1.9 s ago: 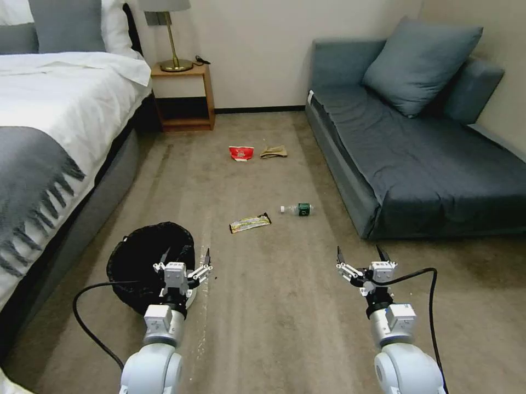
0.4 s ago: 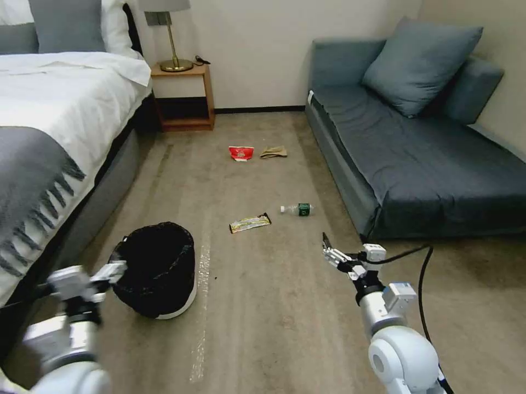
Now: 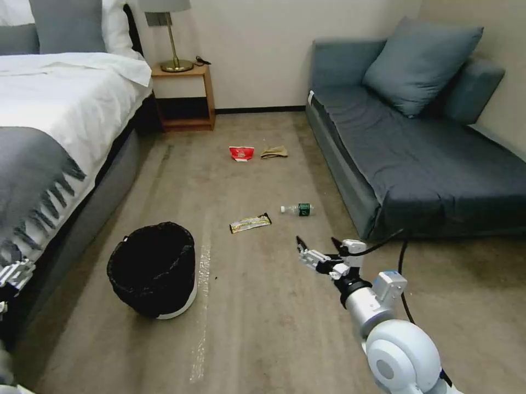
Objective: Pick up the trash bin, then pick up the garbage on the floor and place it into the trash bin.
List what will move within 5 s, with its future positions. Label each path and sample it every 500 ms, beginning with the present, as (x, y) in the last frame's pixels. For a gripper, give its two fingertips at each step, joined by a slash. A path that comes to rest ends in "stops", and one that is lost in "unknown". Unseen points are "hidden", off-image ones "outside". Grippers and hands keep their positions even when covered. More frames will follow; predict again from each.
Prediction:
trash bin with black liner: (153, 270) (153, 270) (153, 270) (153, 270) (152, 271) (150, 273) (138, 276) (105, 284) (88, 290) stops
robot's left gripper: outside/(15, 247) outside/(20, 248) (53, 271)/(78, 243) (99, 289)/(121, 264) (116, 297)/(137, 273) (124, 291)/(133, 280) (110, 292)/(112, 291) (54, 296)/(55, 295) (34, 302)/(36, 301) (38, 299)/(40, 298) (41, 299)/(43, 298)
robot's right gripper: (331, 240)/(297, 239) (322, 244)/(289, 244) (361, 236)/(325, 234) (387, 234)/(348, 230) (393, 234)/(355, 229) (387, 231)/(352, 224) (382, 236)/(346, 229) (368, 232)/(333, 227) (359, 232)/(325, 229) stops

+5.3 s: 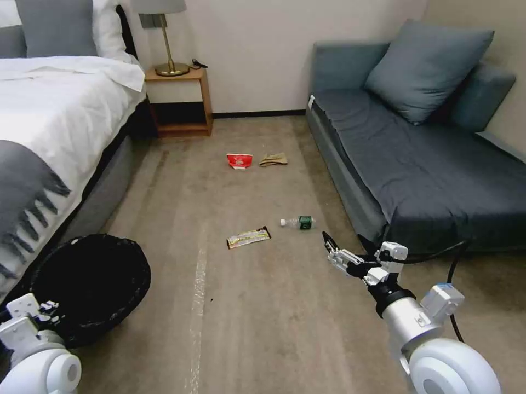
trash bin with black liner: (88, 289) (87, 291) (88, 291) (92, 290) (92, 291) (88, 294) (84, 297) (78, 301) (71, 306) (74, 313) (75, 316)
yellow and silver snack wrapper: (249, 238) (248, 251) (247, 264) (246, 281) (246, 297) (245, 310) (245, 324) (245, 329) stops
clear plastic bottle with green label: (299, 222) (301, 235) (302, 246) (305, 262) (307, 276) (310, 288) (312, 300) (313, 305) stops
red and white pouch: (240, 161) (239, 168) (238, 174) (237, 182) (236, 190) (235, 196) (235, 201) stops
crumpled brown paper bag: (274, 160) (275, 167) (275, 172) (275, 180) (275, 187) (276, 193) (277, 199) stops
robot's left gripper: (37, 300)/(39, 299) (36, 300)/(38, 300) (39, 300)/(41, 299) (42, 300)/(44, 299) (45, 300)/(47, 299) (44, 300)/(46, 299) (36, 308)/(38, 307) (24, 307)/(26, 307) (11, 315)/(13, 314) (15, 325)/(17, 324) (17, 328)/(19, 327)
robot's right gripper: (360, 237)/(325, 234) (352, 241)/(317, 241) (345, 240)/(311, 241) (342, 240)/(308, 242) (339, 243)/(307, 244) (338, 244)/(306, 245) (327, 249)/(296, 253) (283, 254)/(263, 277) (254, 290)/(243, 321) (259, 310)/(251, 341) (266, 304)/(258, 333)

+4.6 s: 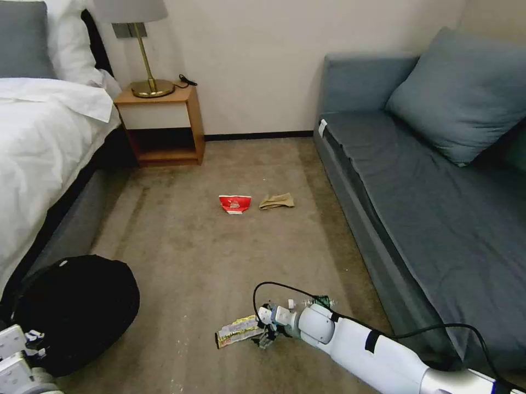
trash bin with black liner: (75, 314) (76, 317) (78, 316) (80, 316) (97, 309) (123, 299) (130, 297) (128, 299) (127, 300) (128, 299) (131, 298)
yellow and silver snack wrapper: (245, 329) (244, 329) (240, 320) (237, 311) (196, 284) (133, 255) (120, 275) (137, 282) (129, 294) stops
robot's left gripper: (15, 325)/(17, 324) (17, 329)/(19, 327) (19, 329)/(21, 328) (21, 329)/(23, 328) (43, 314)/(45, 313) (84, 301)/(85, 300) (88, 303)/(89, 302) (85, 305)/(87, 304) (85, 306)/(86, 306) (83, 305)/(84, 304) (87, 304)/(89, 303)
robot's right gripper: (260, 309)/(252, 340) (265, 308)/(259, 335) (262, 313)/(259, 328) (256, 313)/(256, 313) (217, 280)/(217, 280) (146, 271)/(146, 271) (143, 286)/(142, 286) (168, 291)/(165, 295) (167, 279)/(150, 300) (246, 266)/(238, 297) (291, 285)/(289, 317)

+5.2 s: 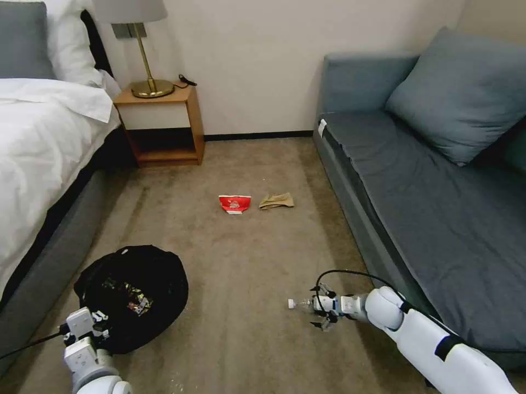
trash bin with black liner: (131, 298) (131, 298) (131, 300) (131, 300) (149, 300) (141, 291) (136, 284) (136, 286) (129, 286) (119, 286) (104, 290)
yellow and silver snack wrapper: (129, 297) (129, 297) (129, 299) (129, 299) (146, 297) (142, 289) (139, 283) (138, 284) (126, 282) (107, 283) (91, 284)
clear plastic bottle with green label: (313, 305) (313, 305) (312, 305) (310, 301) (285, 258) (203, 248) (137, 244) (139, 262) (139, 277) (132, 292) (120, 295)
robot's left gripper: (87, 303)/(88, 303) (86, 302)/(87, 302) (86, 305)/(88, 304) (86, 305)/(87, 304) (106, 301)/(107, 300) (101, 294)/(103, 293) (93, 289)/(94, 288) (93, 291)/(94, 290) (84, 293)/(85, 292) (68, 294)/(69, 293) (51, 299)/(53, 298)
robot's right gripper: (312, 291)/(312, 322) (318, 288)/(317, 317) (316, 294)/(315, 313) (313, 298)/(312, 305) (288, 255)/(286, 261) (207, 224)/(202, 229) (141, 255)/(132, 260) (149, 265)/(141, 271) (161, 269)/(137, 290) (179, 240)/(145, 262) (243, 232)/(215, 242)

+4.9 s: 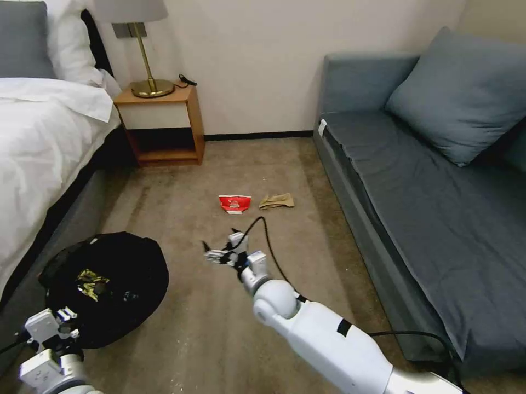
trash bin with black liner: (105, 290) (98, 291) (102, 290) (104, 289) (105, 290) (104, 293) (104, 296) (99, 298) (96, 300) stops
yellow and silver snack wrapper: (92, 284) (85, 286) (89, 285) (92, 284) (92, 286) (91, 288) (90, 291) (85, 293) (81, 296) (80, 298) (80, 300)
clear plastic bottle with green label: (122, 295) (115, 297) (119, 296) (122, 293) (122, 294) (121, 297) (120, 300) (115, 301) (112, 303) stops
red and white pouch: (235, 204) (235, 204) (233, 217) (231, 237) (230, 258) (227, 276) (225, 294) (224, 300) (224, 305) (224, 304) (225, 300)
crumpled brown paper bag: (277, 201) (277, 201) (277, 215) (279, 233) (282, 253) (284, 270) (285, 287) (285, 293) (285, 297) stops
robot's left gripper: (53, 298)/(55, 297) (45, 300)/(47, 299) (51, 298)/(53, 297) (55, 297)/(56, 296) (55, 298)/(57, 297) (56, 302)/(57, 301) (53, 304)/(54, 303) (48, 305)/(49, 304) (40, 309)/(42, 308) stops
robot's right gripper: (234, 230)/(206, 242) (244, 232)/(216, 241) (244, 234)/(217, 244) (243, 234)/(216, 245) (242, 237)/(215, 248) (241, 242)/(214, 253) (239, 247)/(212, 260) (237, 255)/(211, 271) (234, 280)/(215, 303) (238, 286)/(223, 311) (235, 289)/(227, 302)

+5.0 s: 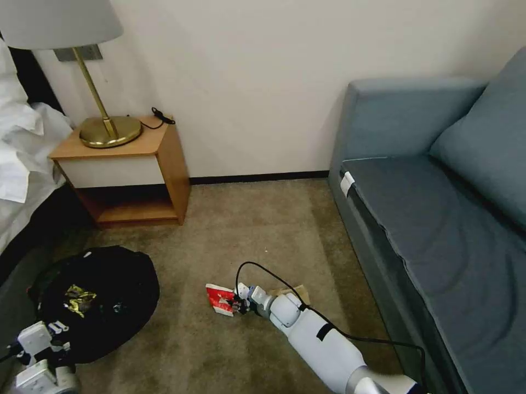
trash bin with black liner: (95, 304) (96, 305) (105, 303) (115, 301) (129, 300) (124, 305) (122, 307) (125, 310) (124, 311) (121, 310) (117, 310)
yellow and silver snack wrapper: (80, 300) (80, 301) (89, 299) (100, 298) (113, 297) (108, 301) (106, 304) (108, 305) (107, 305) (103, 304) (99, 304)
clear plastic bottle with green label: (110, 307) (110, 309) (119, 306) (130, 305) hidden hidden hidden hidden hidden hidden hidden
red and white pouch: (225, 300) (231, 282) (188, 240) (130, 274) (149, 283) (148, 292) (148, 298) (151, 299) (150, 300) (148, 299) (143, 299)
robot's left gripper: (43, 312)/(45, 311) (44, 312)/(45, 311) (55, 308)/(57, 308) (71, 308)/(72, 307) (84, 304)/(86, 303) (84, 308)/(86, 307) (74, 313)/(76, 312) (80, 314)/(82, 313) (78, 315)/(79, 314) (75, 315)/(77, 314) (69, 314)/(70, 313)
robot's right gripper: (235, 289)/(227, 302) (233, 283)/(233, 283) (188, 246)/(188, 246) (132, 283)/(132, 283) (154, 286)/(149, 290) (166, 267)/(145, 287) (246, 269)/(230, 297) (295, 275)/(283, 302) (304, 280)/(293, 304) (300, 287)/(295, 297) (296, 291)/(296, 292)

